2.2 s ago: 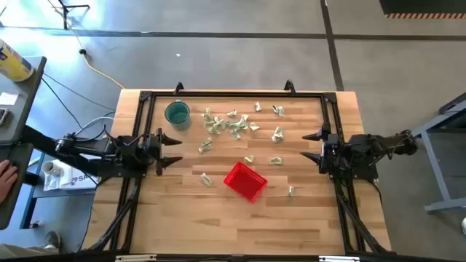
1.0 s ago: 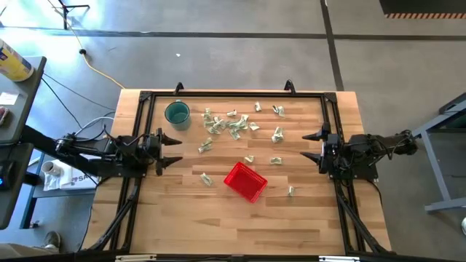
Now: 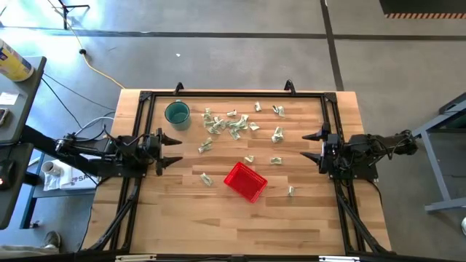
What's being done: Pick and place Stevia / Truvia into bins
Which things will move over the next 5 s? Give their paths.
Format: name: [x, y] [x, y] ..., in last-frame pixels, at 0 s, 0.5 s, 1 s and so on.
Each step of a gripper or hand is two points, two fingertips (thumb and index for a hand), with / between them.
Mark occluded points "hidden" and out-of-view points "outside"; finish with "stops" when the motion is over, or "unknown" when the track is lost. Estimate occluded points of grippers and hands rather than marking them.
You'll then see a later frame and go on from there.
smartphone: [2, 116] [2, 116] [2, 116] [0, 116] [1, 202] stops
human hand: outside outside outside outside [0, 205]/[2, 194] outside outside [1, 217]/[4, 210] outside outside outside

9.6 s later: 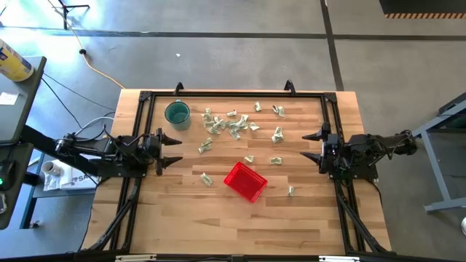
robot's left gripper: [183, 142]/[183, 158] [183, 142]/[183, 158] [183, 142]/[183, 158] [181, 136]/[182, 146] [179, 131]/[178, 133] [178, 129]/[178, 131] [178, 130]/[179, 132] [178, 131]/[180, 133] [180, 135]/[181, 137] stops
robot's right gripper: [300, 152]/[301, 138] [300, 152]/[301, 138] [300, 152]/[301, 138] [300, 152]/[301, 138] [304, 143]/[305, 129] [332, 127]/[326, 115] [340, 114]/[332, 106] [283, 156]/[286, 157] [291, 186]/[302, 184] [287, 188]/[300, 184] [285, 195]/[298, 191]

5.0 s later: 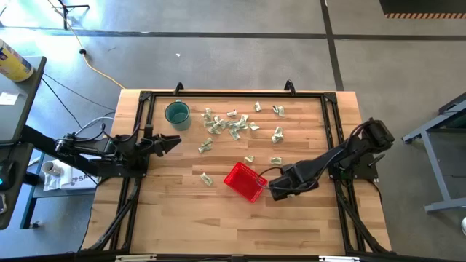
green-white sweetener packet: [291, 191] hidden hidden hidden hidden hidden [254, 186] stops
green-white sweetener packet: [206, 179] [206, 179] [206, 179] [206, 179] [206, 179] [206, 179] [206, 179] [206, 179] [206, 180] [205, 180] [233, 174]
robot's left gripper: [180, 137]/[182, 140] [180, 137]/[182, 140] [180, 137]/[182, 140] [180, 137]/[182, 140] [185, 148]/[186, 152] [195, 157]/[196, 170] [206, 163]/[204, 177] [209, 169]/[205, 183] [208, 172]/[204, 182] [207, 174]/[207, 175] [231, 168]/[230, 169]
robot's right gripper: [285, 195]/[298, 191] [289, 192]/[293, 191] [280, 182]/[280, 182] [252, 181]/[253, 180] [247, 176]/[252, 167] [265, 178]/[269, 166] [270, 176]/[273, 164] [287, 180]/[291, 169] [288, 178]/[293, 167] stops

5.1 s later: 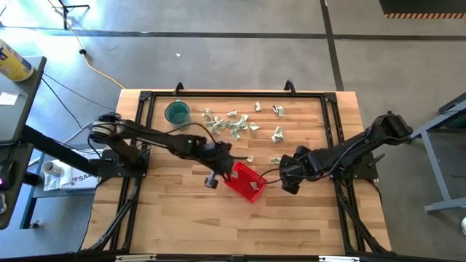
green-white sweetener packet: [233, 174] [243, 183] stops
green-white sweetener packet: [276, 161] hidden [276, 161] hidden hidden [245, 179] stops
robot's left gripper: [233, 173]/[232, 174] [235, 171]/[233, 180] [209, 159]/[210, 169] [198, 161]/[199, 168] [194, 142]/[197, 149] [198, 141]/[201, 146] [204, 136]/[210, 142] [202, 137]/[207, 141] [216, 145]/[217, 146] [237, 171]/[237, 174] [239, 175]/[240, 182]
robot's right gripper: [286, 175]/[291, 164] [278, 166]/[279, 154] [276, 165]/[274, 154] [275, 163]/[275, 162] [254, 166]/[254, 165] [253, 170]/[254, 161] [262, 165]/[265, 154] [262, 163]/[265, 153] [265, 163]/[267, 152] [271, 164]/[272, 152] [265, 168]/[265, 157]

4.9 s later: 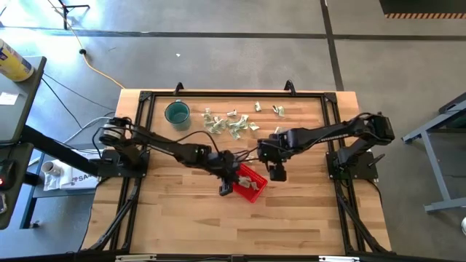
green-white sweetener packet: [249, 159] [249, 159] [249, 159] [249, 159] hidden hidden [250, 190] stops
green-white sweetener packet: [214, 130] [214, 130] [214, 130] [214, 130] [214, 130] hidden hidden hidden [240, 174] [242, 179] [242, 181]
robot's left gripper: [239, 176]/[240, 181] [222, 160]/[225, 169] [213, 156]/[216, 164] [206, 148]/[209, 155] [199, 142]/[204, 147] [198, 142]/[205, 151] [201, 147]/[205, 153] [212, 150]/[213, 151] [235, 174]/[235, 176] [235, 176]/[237, 182] [211, 157]/[215, 167]
robot's right gripper: [270, 169]/[269, 158] [252, 164]/[253, 154] [248, 163]/[250, 155] [246, 152]/[246, 151] [254, 179]/[254, 178] [252, 178]/[253, 170] [256, 172]/[258, 163] [257, 159]/[259, 150] [267, 145]/[269, 136] [278, 139]/[279, 130] [279, 144]/[276, 135]

